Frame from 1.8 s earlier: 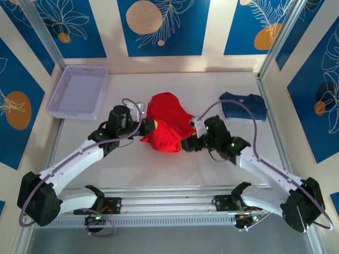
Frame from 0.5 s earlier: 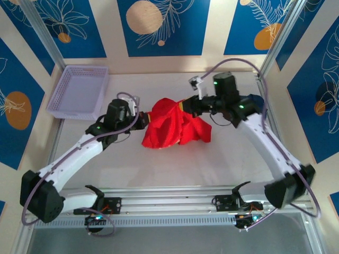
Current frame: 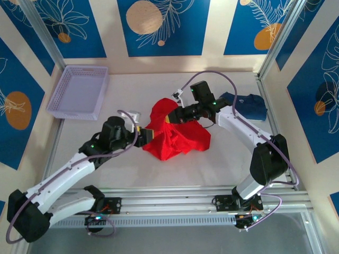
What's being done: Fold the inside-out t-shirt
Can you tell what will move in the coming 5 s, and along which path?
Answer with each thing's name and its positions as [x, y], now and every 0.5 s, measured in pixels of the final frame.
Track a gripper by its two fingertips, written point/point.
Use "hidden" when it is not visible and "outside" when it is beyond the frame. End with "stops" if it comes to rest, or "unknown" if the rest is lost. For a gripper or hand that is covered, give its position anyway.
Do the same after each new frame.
robot's left gripper: [142, 128]/[152, 131] [168, 125]/[168, 125] [165, 123]/[165, 123] [163, 123]/[163, 123] [152, 125]/[152, 125] [154, 129]/[164, 136] [169, 129]/[169, 129] [169, 127]/[169, 127] [152, 125]/[152, 125] [160, 132]/[170, 141] [162, 129]/[171, 135]
robot's right gripper: [166, 120]/[166, 120] [175, 118]/[178, 118] [182, 136]/[186, 135] [176, 134]/[182, 133] [184, 120]/[184, 120] [180, 124]/[180, 123] [186, 127]/[186, 126] [188, 127]/[188, 127] [186, 123]/[186, 123] [177, 124]/[178, 124] [177, 125]/[178, 125]

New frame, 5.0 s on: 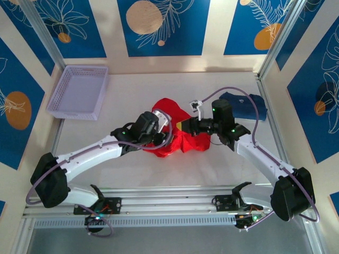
robot's left gripper: [162, 129]/[171, 135] [159, 127]/[167, 132] [161, 126]/[171, 133] [168, 130]/[168, 130] [164, 129]/[164, 129] [164, 129]/[164, 129] [163, 130]/[163, 130] [163, 130]/[163, 130] [156, 126]/[156, 126] [150, 127]/[157, 129] [156, 132]/[168, 139]
robot's right gripper: [177, 125]/[178, 125] [179, 125]/[179, 125] [178, 124]/[178, 124] [183, 123]/[184, 122] [189, 127]/[194, 125] [173, 130]/[181, 127] [179, 126]/[182, 126] [175, 128]/[180, 127] [183, 122]/[183, 122] [175, 120]/[175, 120] [174, 120]/[174, 120]

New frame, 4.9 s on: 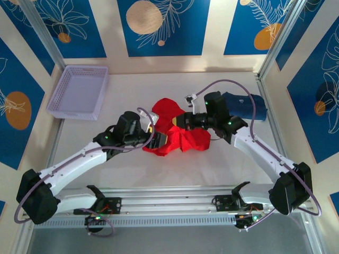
red t-shirt: [174, 130] [175, 129] [175, 128] [175, 128] [175, 128] [174, 131] [176, 136] stops
robot's left gripper: [156, 130]/[167, 137] [150, 136]/[160, 142] [154, 134]/[162, 141] [165, 128]/[166, 129] [162, 131]/[162, 131] [168, 148]/[168, 148] [177, 164]/[180, 170] [156, 135]/[165, 140] [147, 136]/[158, 140] stops
robot's right gripper: [173, 121]/[174, 121] [176, 114]/[177, 114] [178, 110]/[178, 110] [179, 110]/[179, 110] [188, 113]/[188, 113] [194, 122]/[195, 122] [203, 148]/[209, 149] [191, 139]/[199, 140] [191, 151]/[201, 150] [192, 160]/[199, 159] [209, 145]/[213, 145]

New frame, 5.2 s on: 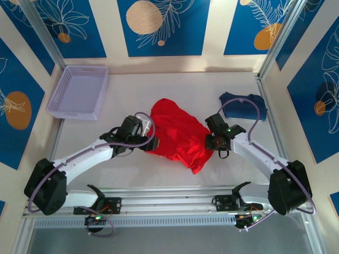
red t-shirt: [179, 136] [179, 136] [179, 136] [171, 113] [169, 129] [168, 133] [168, 133] [168, 132] [168, 132] [167, 132] [171, 125]
robot's left gripper: [145, 138]/[157, 141] [140, 137]/[153, 138] [152, 137]/[158, 136] [146, 109]/[147, 109] [142, 141]/[152, 143] [137, 136]/[149, 138] [141, 141]/[152, 144] [160, 145]/[168, 151] [163, 139]/[163, 139] [162, 131]/[162, 131] [144, 109]/[144, 109]
robot's right gripper: [209, 144]/[217, 145] [192, 130]/[203, 130] [183, 119]/[193, 120] [198, 89]/[198, 89] [201, 135]/[210, 136] [168, 141]/[178, 137] [175, 126]/[175, 126] [189, 118]/[190, 118] [196, 120]/[204, 119] [187, 137]/[188, 137] [203, 110]/[203, 110]

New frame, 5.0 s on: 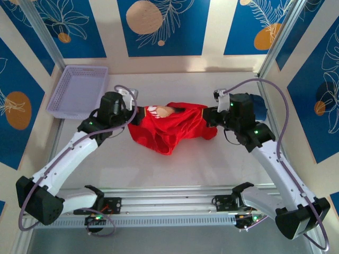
red t-shirt: [171, 125] [168, 133] [169, 135] stops
robot's left gripper: [144, 110]/[144, 110] [137, 107]/[142, 107] [159, 136]/[169, 141] [173, 160]/[173, 161] [171, 137]/[178, 144] [174, 133]/[181, 139] [177, 132]/[177, 132] [170, 118]/[170, 118] [168, 122]/[168, 122] [162, 119]/[162, 119] [151, 116]/[159, 118]
robot's right gripper: [203, 110]/[203, 110] [199, 121]/[199, 121] [197, 124]/[197, 124] [200, 121]/[201, 121] [200, 123]/[200, 123] [200, 123]/[200, 123] [200, 123]/[200, 123] [200, 120]/[202, 120] [176, 133]/[185, 128] [179, 131]/[179, 131] [179, 127]/[179, 127]

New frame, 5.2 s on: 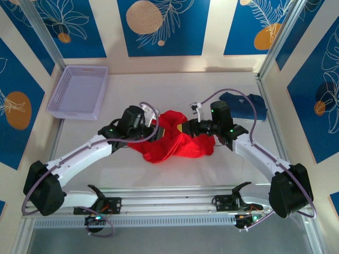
robot's left gripper: [156, 126]/[163, 129] [170, 128]/[176, 130] [174, 125]/[174, 125] [166, 120]/[166, 120] [166, 122]/[166, 122] [166, 123]/[166, 123] [166, 123]/[166, 123] [163, 122]/[163, 122] [156, 122]/[158, 122] [165, 123]/[174, 130] [170, 126]/[175, 130]
robot's right gripper: [179, 127]/[179, 126] [179, 126]/[179, 126] [186, 123]/[186, 123] [193, 121]/[194, 121] [185, 126]/[190, 123] [174, 134]/[179, 129] [175, 132]/[177, 130] [181, 126]/[181, 125] [185, 119]/[185, 119] stops

